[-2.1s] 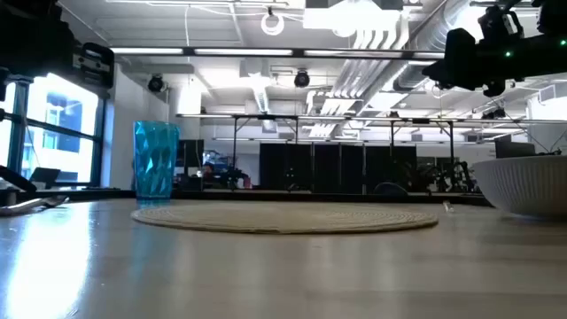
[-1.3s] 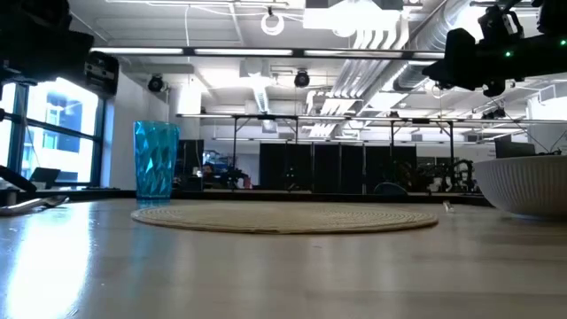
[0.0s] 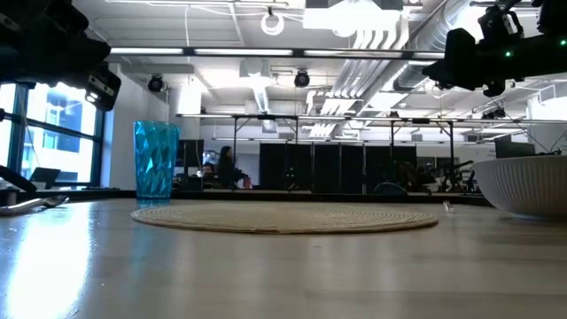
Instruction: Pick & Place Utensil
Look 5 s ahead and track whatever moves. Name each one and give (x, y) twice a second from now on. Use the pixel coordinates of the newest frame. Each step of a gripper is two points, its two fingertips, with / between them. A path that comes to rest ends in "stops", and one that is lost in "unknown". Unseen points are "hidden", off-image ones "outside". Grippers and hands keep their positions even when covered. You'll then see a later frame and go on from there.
robot's left gripper: (106, 56)/(105, 56) (138, 82)/(136, 78) (161, 116)/(159, 86) (132, 118)/(145, 83) (108, 144)/(138, 130) (114, 142)/(151, 142) (120, 161)/(160, 164) (128, 172)/(168, 173) (132, 172)/(172, 174) stops

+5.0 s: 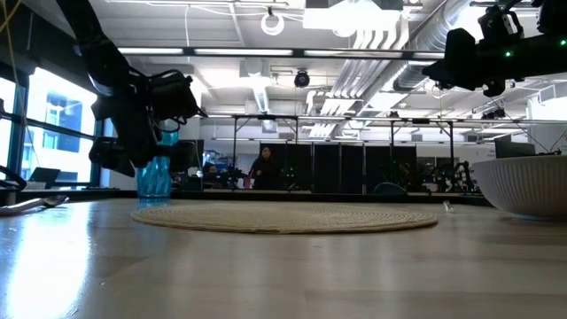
blue plastic cup: (156, 161) (152, 162) (148, 164) (148, 164) (150, 164) (155, 163) (159, 164) (164, 165) (192, 153) (235, 130) (274, 125)
robot's left gripper: (134, 174)/(173, 177) (126, 169)/(166, 169) (126, 174)/(166, 175) (124, 176)/(164, 178) (127, 177)/(165, 178) (133, 176)/(170, 178) (145, 179)/(179, 181) (149, 179)/(180, 181) (177, 165)/(206, 166) (225, 159)/(249, 156) (283, 140)/(307, 136)

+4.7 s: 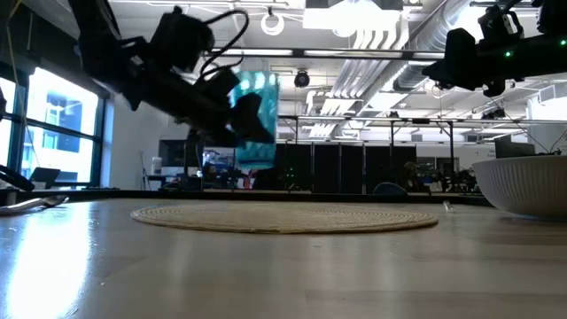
blue plastic cup: (255, 120) (286, 128) (317, 137) (347, 146) (344, 159) (343, 160) stops
robot's left gripper: (253, 144)/(275, 139) (306, 144)/(331, 141) (332, 160)/(361, 159) (333, 170)/(363, 171) (329, 180)/(360, 183) (324, 189)/(357, 194) (316, 192)/(350, 199) (315, 190)/(349, 197) (316, 191)/(350, 199) (279, 166)/(314, 180) (173, 124)/(209, 137)

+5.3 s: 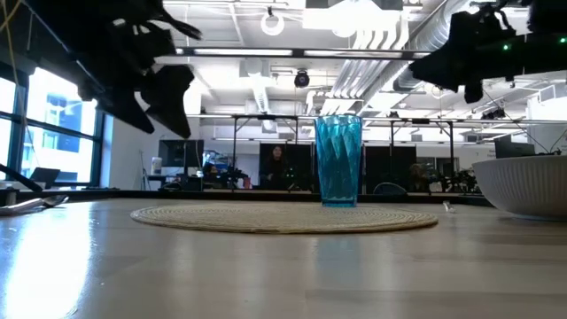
white ribbed bowl: (533, 186) (533, 186) (533, 186) (532, 186) (531, 186) (531, 186) (531, 186) (530, 170) (486, 160) (407, 166) (327, 173)
robot's left gripper: (154, 131)/(188, 134) (177, 114)/(186, 93) (186, 92)/(160, 53) (181, 94)/(154, 47) (181, 94)/(153, 47) (180, 95)/(154, 46) (180, 95)/(154, 47) (180, 95)/(154, 46) (180, 95)/(154, 46) (181, 95)/(157, 48) (169, 106)/(140, 57)
robot's right gripper: (407, 69)/(411, 76) (399, 65)/(403, 71) (473, 101)/(480, 105) (520, 153)/(527, 150) (509, 156)/(520, 156) (517, 181)/(525, 180) (519, 181)/(521, 180) (521, 172)/(521, 172) (498, 122)/(498, 122) (381, 110)/(381, 111) (321, 157)/(320, 157)

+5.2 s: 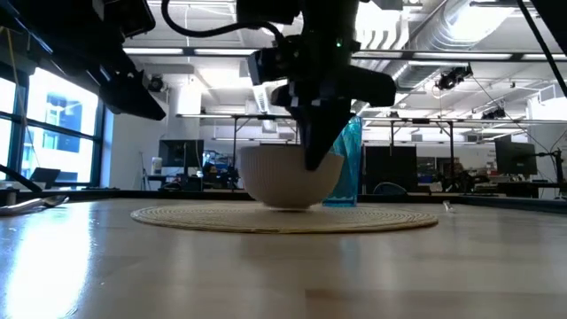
pale drinking straw: (447, 206) (447, 206) (447, 206) (447, 206) (447, 206) (447, 206) (447, 206) (447, 206) (439, 193) (430, 179) (417, 147)
robot's right gripper: (311, 170)/(311, 170) (310, 178)/(308, 177) (305, 171)/(299, 166) (300, 171)/(291, 162) (319, 71)/(309, 63) (404, 49)/(406, 44) (454, 146)/(477, 150) (441, 188)/(461, 190) (443, 214)/(452, 214) (443, 212)/(444, 212) (439, 147)/(439, 147)

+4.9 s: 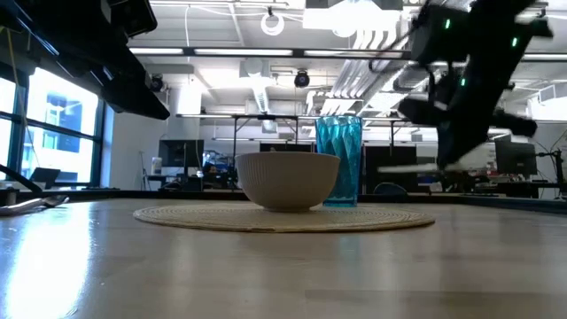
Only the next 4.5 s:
pale drinking straw: (423, 168) (380, 90) (366, 75) (365, 85) (366, 98) (358, 118) (353, 134) stops
robot's left gripper: (167, 115)/(143, 73) (167, 115)/(143, 73) (168, 115)/(145, 73) (167, 115)/(145, 73) (173, 115)/(161, 78) (173, 116)/(163, 78) (173, 116)/(164, 78) (167, 118)/(153, 75) (166, 119)/(151, 75) (164, 119)/(144, 76)
robot's right gripper: (440, 168)/(440, 168) (427, 70)/(427, 70) (408, 40)/(408, 40) (405, 33)/(405, 33) (394, 63)/(394, 63) (375, 70)/(369, 63) (374, 80)/(366, 68) (367, 28)/(365, 19) (460, 32)/(448, 52) outside

